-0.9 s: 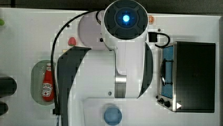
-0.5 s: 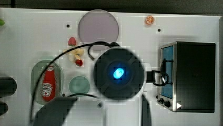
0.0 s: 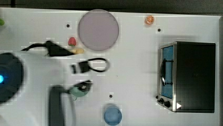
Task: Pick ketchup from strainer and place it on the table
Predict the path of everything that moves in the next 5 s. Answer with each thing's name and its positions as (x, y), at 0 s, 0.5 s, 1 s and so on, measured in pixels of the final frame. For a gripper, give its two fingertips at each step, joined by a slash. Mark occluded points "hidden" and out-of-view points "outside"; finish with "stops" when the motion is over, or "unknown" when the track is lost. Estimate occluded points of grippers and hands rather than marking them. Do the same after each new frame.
red ketchup bottle: hidden (49, 83) (49, 83) (49, 83) (49, 83) (49, 82) (46, 81) (34, 78) (39, 65) (66, 42) hidden
gripper: (83, 82)/(61, 71) (50, 88)/(31, 85) (36, 87)/(17, 86) (44, 86)/(27, 85) (55, 91)/(40, 90) (53, 88)/(43, 87) (51, 87)/(41, 86) (39, 90)/(28, 87) (24, 78)/(10, 73) (64, 50)/(51, 43) (118, 46)/(106, 40)

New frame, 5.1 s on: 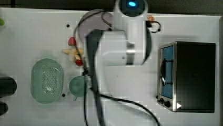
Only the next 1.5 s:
gripper: (126, 49)/(115, 42) (133, 59)/(122, 53) (123, 67)/(113, 63) (122, 71)/(111, 65)

